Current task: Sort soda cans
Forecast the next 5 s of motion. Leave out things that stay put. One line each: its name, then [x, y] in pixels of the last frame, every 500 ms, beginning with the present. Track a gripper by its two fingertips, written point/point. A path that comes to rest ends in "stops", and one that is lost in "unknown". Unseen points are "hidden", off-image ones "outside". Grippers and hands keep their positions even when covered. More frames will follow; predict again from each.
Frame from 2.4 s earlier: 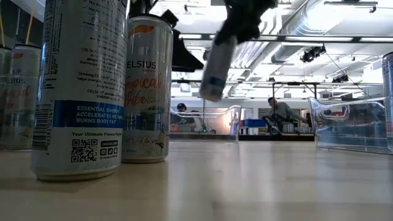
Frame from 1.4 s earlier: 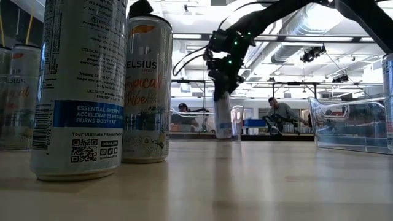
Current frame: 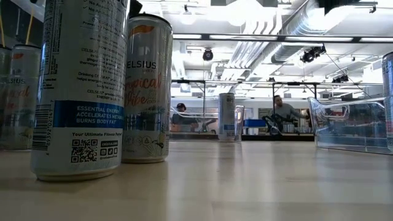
white Celsius can with blue band: hidden hidden hidden [310, 49] [243, 53] [220, 49] [209, 38] [200, 36] [191, 37] [180, 35] [178, 35]
robot's left gripper: [157, 45]/[166, 43] [156, 47]/[165, 46] [155, 48]/[163, 48] [155, 48]/[163, 47] [156, 46]/[165, 45] [168, 47]/[177, 44] [200, 29]/[205, 25] [203, 42]/[207, 41] [184, 44]/[193, 43] [177, 45]/[187, 42] [179, 42]/[188, 39]
robot's right gripper: outside/[327, 16] outside outside [375, 15]/[367, 39] [235, 24]/[236, 29] [228, 45]/[226, 47] [222, 13]/[214, 17] [216, 6]/[208, 13] outside/[215, 13] [194, 2]/[201, 23] outside/[189, 11]

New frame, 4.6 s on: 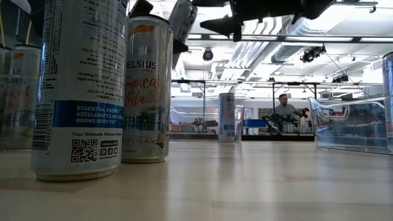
white Celsius can with blue band: [177, 35] [178, 34] [178, 36] [209, 49] [230, 93] [231, 105] [232, 115] stops
robot's left gripper: [178, 44]/[187, 41] [179, 42]/[188, 39] [178, 43]/[187, 40] [167, 51]/[184, 50] [168, 53]/[184, 52] [168, 51]/[185, 51] [168, 49]/[185, 49] [163, 11]/[175, 7] outside outside outside
robot's right gripper: [193, 1]/[200, 22] outside/[188, 11] [176, 4]/[184, 16] [205, 25]/[214, 30] [224, 70]/[233, 72] [223, 94]/[232, 95] [225, 95]/[236, 95] [229, 54]/[239, 59] outside/[210, 18] outside/[199, 5] outside

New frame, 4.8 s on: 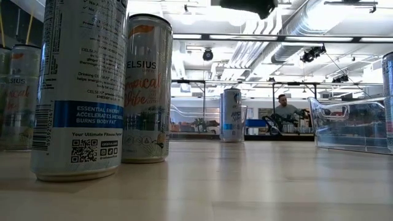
white Celsius can with blue band: hidden hidden hidden hidden [175, 32] [198, 82] [209, 106] [212, 113] stops
robot's left gripper: outside [107, 24]/outside [115, 38]/[87, 14] [119, 10]/outside [180, 18]/[186, 10] [199, 71]/[207, 68] [205, 87]/[213, 86] [209, 94]/[218, 92] [209, 94]/[219, 92] [208, 88]/[219, 85] [208, 86]/[218, 84]
robot's right gripper: outside/[222, 5] outside outside outside outside outside outside outside outside stops

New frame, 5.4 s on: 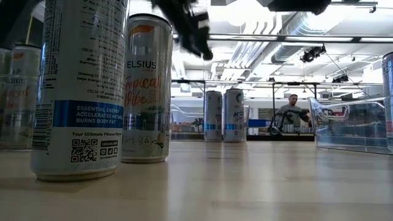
white Celsius can with blue band: [82, 79] [82, 79] [82, 79] [82, 79] [82, 79] [82, 79] [82, 79] [81, 79] [81, 80] [115, 80] [159, 80]
robot's left gripper: [200, 52]/[208, 53] [180, 16]/[186, 10] outside outside outside outside outside outside [127, 2]/outside outside outside
robot's right gripper: outside/[268, 8] outside outside outside outside outside outside outside outside outside outside

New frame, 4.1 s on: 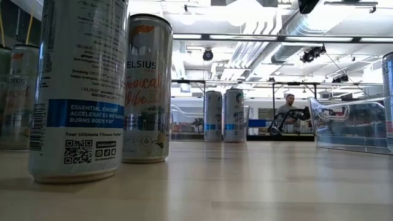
white Celsius can with blue band: [80, 80] [124, 80] [168, 80] [204, 83] [210, 96] [216, 110] [217, 115] stops
robot's left gripper: [125, 4]/outside outside outside [203, 66]/[210, 64] [214, 81]/[222, 79] [214, 92]/[224, 91] [218, 80]/[226, 76] [207, 3]/outside [154, 0]/outside [166, 20]/outside [171, 27]/[160, 7]
robot's right gripper: outside outside outside outside outside outside outside outside outside/[251, 5] outside/[251, 1] outside/[251, 1]

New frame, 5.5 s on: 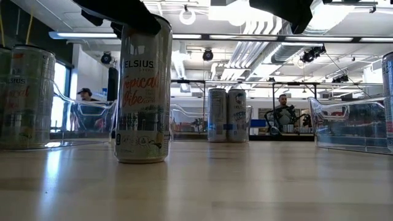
orange-lettered Celsius Tropical Vibe can: [144, 89] [124, 35] [87, 44] [69, 67] [70, 90] [65, 104] [57, 103] stops
robot's left gripper: [170, 34]/[162, 18] outside [95, 9]/[92, 3] [86, 32]/[81, 24] [84, 69]/[85, 64] [84, 76]/[82, 68] [88, 57]/[85, 42] [114, 14]/outside outside [173, 4]/outside [174, 0]/outside
robot's right gripper: outside/[251, 1] outside/[251, 1] outside/[251, 1] outside outside outside outside outside outside outside outside

